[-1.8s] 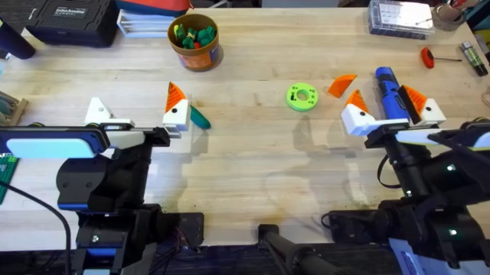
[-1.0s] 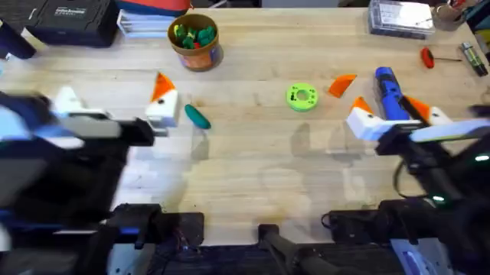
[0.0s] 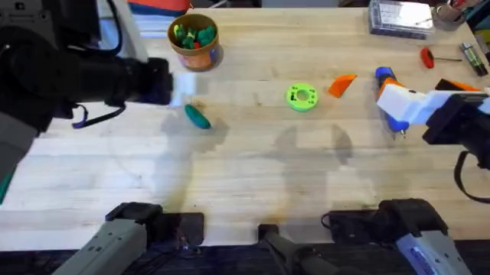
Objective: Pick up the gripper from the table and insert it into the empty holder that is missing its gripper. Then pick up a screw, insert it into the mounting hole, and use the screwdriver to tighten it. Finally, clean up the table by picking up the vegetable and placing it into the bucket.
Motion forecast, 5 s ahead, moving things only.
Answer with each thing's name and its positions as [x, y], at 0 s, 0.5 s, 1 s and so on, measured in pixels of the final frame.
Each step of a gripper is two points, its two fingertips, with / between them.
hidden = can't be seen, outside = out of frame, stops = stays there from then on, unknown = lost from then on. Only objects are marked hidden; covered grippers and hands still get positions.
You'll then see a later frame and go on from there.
left gripper: [138, 50]/[182, 79] [182, 27]/[251, 45] [147, 11]/[238, 36] [151, 53]/[234, 76] [158, 83]/[231, 105] [185, 98]/[246, 134] [196, 104]/[251, 147] [197, 105]/[253, 150] [198, 106]/[253, 150] [205, 111]/[256, 160] [205, 111]/[256, 160]
right gripper: [387, 77]/[440, 79] [387, 81]/[438, 82] [387, 81]/[438, 82] [387, 81]/[438, 82] [387, 81]/[438, 82] [387, 81]/[438, 82] [387, 81]/[438, 82] [387, 81]/[438, 82] [387, 81]/[438, 82] [387, 81]/[438, 82] [377, 79]/[428, 79]

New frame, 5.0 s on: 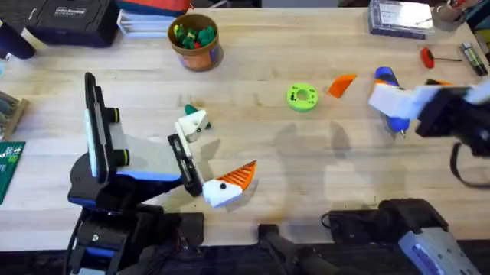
orange gripper finger piece: [341, 85] [341, 85] [341, 85] [341, 85] [342, 85] [361, 70] [356, 63] [286, 99] [275, 103] [266, 106] [240, 117]
right gripper: [377, 79]/[428, 79] [358, 83]/[394, 86] [339, 87]/[360, 92] [329, 90]/[339, 95] [333, 91]/[338, 95] [353, 73]/[357, 78] [349, 64]/[352, 71] [282, 100]/[286, 106] [273, 104]/[277, 109] [264, 106]/[267, 112] [239, 117]/[242, 122]

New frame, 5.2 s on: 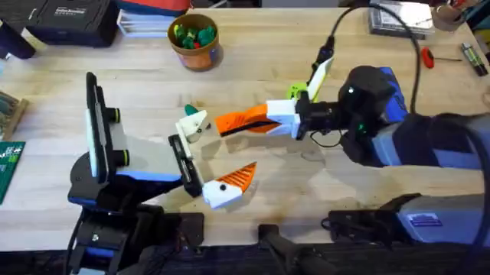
orange gripper finger piece: [234, 122] [224, 116] [223, 115] [220, 119] [214, 116] [210, 114] [210, 114] [209, 113] [208, 113] [210, 118] [198, 120]
left gripper: [206, 111]/[256, 161] [204, 108]/[255, 158] [203, 108]/[255, 158] [204, 110]/[256, 160] [201, 109]/[253, 156] [195, 106]/[250, 148] [195, 107]/[250, 147] [195, 106]/[250, 147] [195, 105]/[251, 149] [201, 108]/[254, 155] [194, 105]/[249, 146]
right gripper: [234, 122]/[237, 128] [224, 117]/[227, 122] [224, 116]/[227, 121] [221, 119]/[224, 125] [214, 116]/[217, 121] [208, 113]/[211, 119] [208, 114]/[211, 119] [208, 113]/[211, 118] [207, 112]/[211, 117] [210, 116]/[213, 121] [198, 117]/[201, 122]

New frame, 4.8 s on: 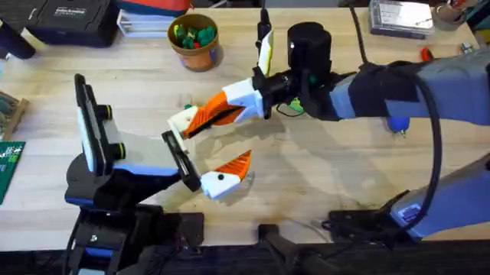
orange gripper finger piece: [201, 121] [195, 118] [191, 116] [191, 115] [193, 117] [197, 119] [202, 121] [210, 124] stops
left gripper: [197, 106]/[251, 150] [190, 104]/[247, 141] [185, 102]/[244, 135] [184, 102]/[243, 134] [187, 103]/[245, 138] [192, 104]/[249, 143] [209, 111]/[252, 150] [233, 120]/[256, 158] stops
right gripper: [200, 118]/[204, 124] [194, 114]/[198, 120] [190, 111]/[194, 118] [190, 111]/[194, 118] [190, 111]/[195, 119] [192, 110]/[198, 121] [194, 102]/[205, 117] [211, 73]/[226, 90] [255, 62]/[269, 71] [285, 66]/[298, 69] [288, 89]/[301, 88]

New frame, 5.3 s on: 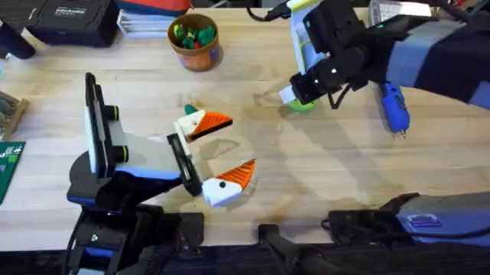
right gripper: [286, 99]/[300, 97] [287, 100]/[298, 97] [287, 101]/[296, 98] [291, 99]/[294, 97] [296, 86]/[299, 85] [236, 78]/[239, 77] [197, 99]/[200, 97] [190, 111]/[194, 110] [191, 120]/[194, 118] stops

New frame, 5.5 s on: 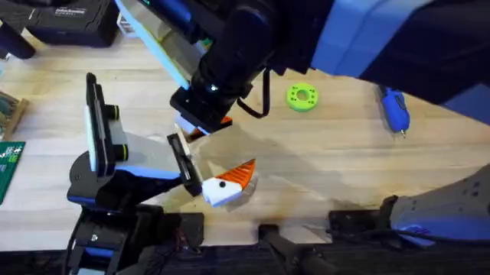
orange gripper finger piece: [210, 125] [210, 124] [210, 124] [211, 126] [218, 135] [223, 141] stops
small black screw: hidden hidden [194, 121] [195, 123] [199, 135] [202, 142] stops
left gripper: [233, 121]/[256, 158] [233, 121]/[256, 158] [233, 120]/[256, 159] [234, 122]/[254, 157] [239, 132]/[248, 146] [243, 137]/[244, 140] stops
right gripper: [191, 122]/[195, 120] [211, 129]/[220, 121] [232, 136]/[244, 122] [275, 161]/[297, 124] [285, 165]/[303, 126] [303, 143]/[319, 117] [345, 97]/[371, 96] [378, 83]/[414, 82] [374, 84]/[402, 80] [374, 87]/[398, 86] [374, 89]/[395, 90]

